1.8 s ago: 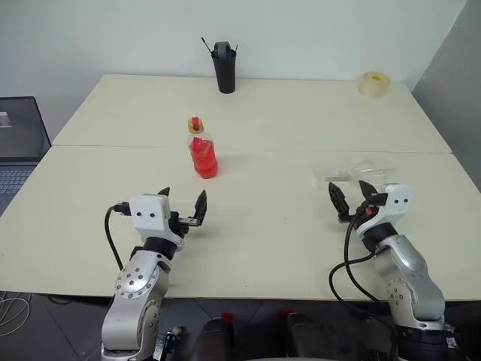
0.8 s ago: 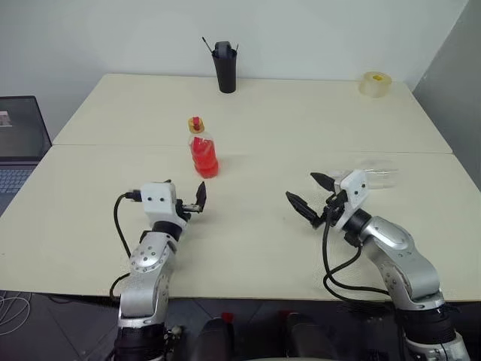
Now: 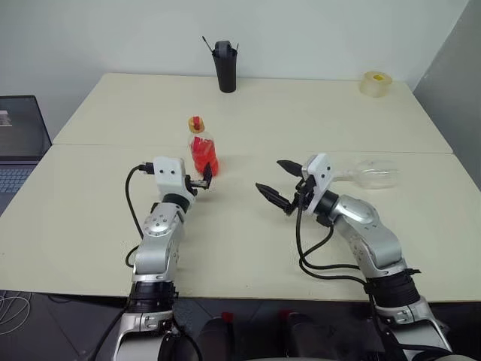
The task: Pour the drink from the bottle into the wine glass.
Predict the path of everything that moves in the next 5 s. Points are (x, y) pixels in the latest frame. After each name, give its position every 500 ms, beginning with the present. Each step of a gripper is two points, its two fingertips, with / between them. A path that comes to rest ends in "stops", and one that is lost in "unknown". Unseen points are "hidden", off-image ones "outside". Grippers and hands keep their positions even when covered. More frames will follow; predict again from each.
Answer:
plastic bottle of red drink: (203, 151) (203, 151) (205, 152) (217, 169) (243, 189) (261, 196) (270, 198) (275, 202) (274, 204) (274, 199) (276, 197)
yellow bottle cap with red tape: (195, 124) (195, 124) (198, 125) (211, 141) (242, 160) (263, 166) (272, 167) (277, 170) (275, 173) (277, 170) (280, 168)
left gripper: (177, 161)/(208, 162) (186, 154)/(216, 154) (193, 147)/(218, 147) (208, 157)/(233, 163) (236, 177)/(264, 188) (254, 185)/(284, 197) (262, 188)/(293, 200) (267, 191)/(297, 205) (266, 193)/(294, 206) (266, 189)/(294, 202) (267, 187)/(295, 199)
right gripper: (256, 183)/(277, 161) (254, 185)/(275, 163) (255, 184)/(276, 162) (264, 171)/(286, 147) (256, 172)/(278, 147) (249, 173)/(265, 156) (259, 175)/(271, 158) (267, 181)/(275, 161) (276, 183)/(286, 157) (273, 174)/(294, 153) (268, 169)/(289, 157)

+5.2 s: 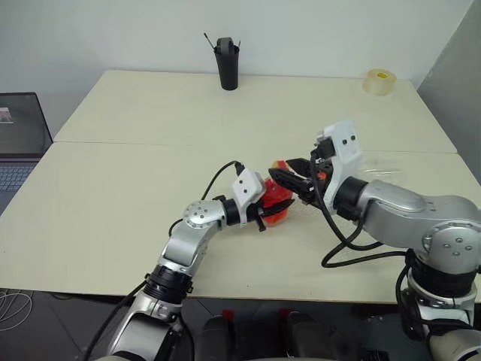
plastic bottle of red drink: (276, 197) (281, 201) (282, 204) (290, 205) (291, 204) stops
yellow bottle cap with red tape: (280, 168) (285, 175) (285, 177) (293, 177) (295, 178) (295, 177) stops
left gripper: (268, 187)/(295, 199) (272, 191)/(300, 204) (274, 194)/(301, 207) (282, 195)/(309, 210) (283, 194)/(311, 209) (282, 194)/(309, 209) stops
right gripper: (268, 170)/(286, 161) (276, 180)/(285, 165) (277, 183)/(282, 162) (280, 175)/(293, 141) (282, 168)/(311, 145) (297, 179)/(324, 161) (311, 190)/(338, 176) (293, 182)/(318, 165) (275, 171)/(300, 154) (280, 170)/(304, 155) (288, 177)/(311, 159)

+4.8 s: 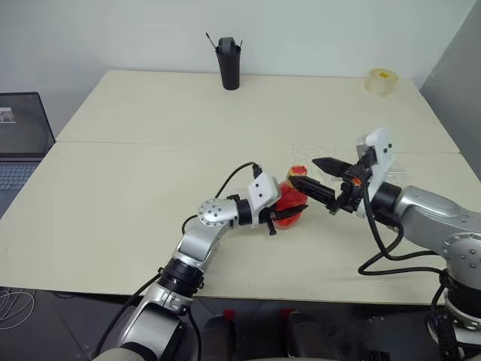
plastic bottle of red drink: (291, 201) (291, 201) (292, 202) (292, 202) (292, 202) (292, 202) (291, 203) (290, 203) (290, 202) (265, 184) (204, 155)
yellow bottle cap with red tape: (298, 174) (298, 175) (299, 175) (300, 175) (300, 176) (300, 174) (332, 170) (369, 192) (391, 223) stops
left gripper: (280, 192)/(308, 205) (281, 192)/(309, 206) (282, 193)/(309, 207) (282, 193)/(310, 207) (282, 193)/(310, 207) (282, 193)/(310, 207) (280, 194)/(307, 208) (279, 195)/(306, 209) (279, 194)/(306, 208) (255, 176)/(280, 188) (194, 149)/(217, 154)
right gripper: (289, 178)/(312, 160) (286, 175)/(310, 156) (279, 172)/(304, 154) (279, 172)/(303, 155) (283, 177)/(307, 162) (288, 176)/(308, 164) (321, 171)/(338, 162) (355, 191)/(372, 185) (373, 218)/(395, 215) (331, 202)/(359, 185) (256, 200)/(278, 174)

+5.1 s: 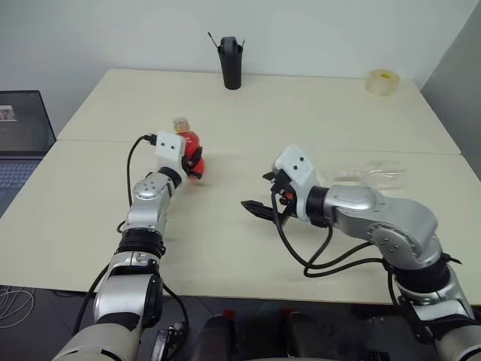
plastic bottle of red drink: (189, 149) (160, 152) (154, 156) stops
left gripper: (179, 144)/(202, 147) (149, 147)/(171, 147) (139, 153)/(171, 153) (139, 160)/(171, 160) (141, 172)/(174, 172) (144, 188)/(179, 189) (229, 182)/(252, 204) (266, 188)/(280, 219) (264, 187)/(278, 218) (260, 187)/(275, 218) (255, 185)/(271, 215)
right gripper: (241, 202)/(262, 176) (234, 194)/(256, 169) (236, 188)/(257, 164) (239, 184)/(260, 160) (242, 182)/(264, 158) (252, 180)/(274, 159) (314, 163)/(326, 160) (376, 193)/(371, 166) (356, 186)/(355, 160) (335, 182)/(336, 157) (333, 176)/(338, 157)

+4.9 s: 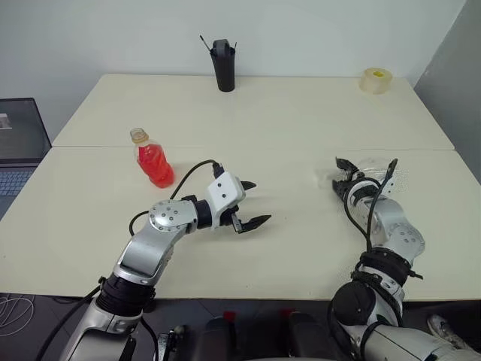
clear wine glass: (362, 173) (360, 160) (271, 159) (235, 165) (235, 169) (234, 169) (234, 170) (236, 170) (239, 170) stops
left gripper: (256, 185)/(272, 215) (251, 187)/(268, 217) (216, 194)/(237, 219) (179, 185)/(206, 208) (148, 170)/(176, 196) (139, 167)/(167, 194) (127, 173)/(157, 193) (117, 179)/(152, 189) (120, 174)/(156, 180) (127, 166)/(163, 170) (134, 161)/(168, 164)
right gripper: (332, 180)/(336, 158) (334, 160)/(349, 154) (258, 172)/(272, 170) (228, 182)/(242, 181) (228, 184)/(242, 182) (225, 191)/(247, 179) (239, 205)/(259, 183) (271, 174)/(290, 143) (266, 136)/(284, 98) (251, 134)/(267, 95) (249, 141)/(265, 102)

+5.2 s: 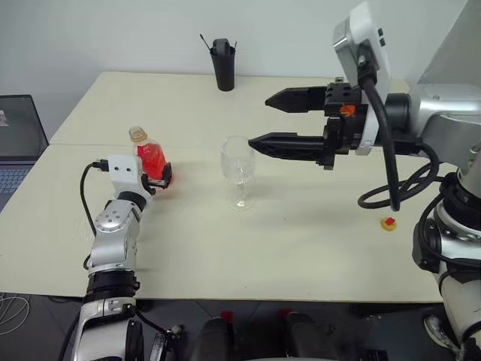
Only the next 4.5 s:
plastic bottle of red drink: (152, 157) (153, 156) (159, 152) (176, 133) (197, 111) (205, 112) (209, 118) (210, 121) (210, 118) (210, 115)
left gripper: (136, 159)/(169, 162) (140, 154)/(170, 154) (150, 146)/(173, 148) (168, 126)/(192, 131) (188, 104)/(211, 116) (195, 104)/(213, 125) (206, 106)/(212, 131) (217, 107)/(211, 133) (223, 103)/(211, 130) (221, 99)/(210, 127)
right gripper: (248, 142)/(265, 103) (250, 143)/(268, 104) (254, 140)/(273, 100) (275, 160)/(296, 123) (302, 196)/(326, 167) (304, 200)/(331, 170) (306, 209)/(332, 174) (305, 211)/(331, 177) (305, 213)/(330, 178) (304, 214)/(328, 180)

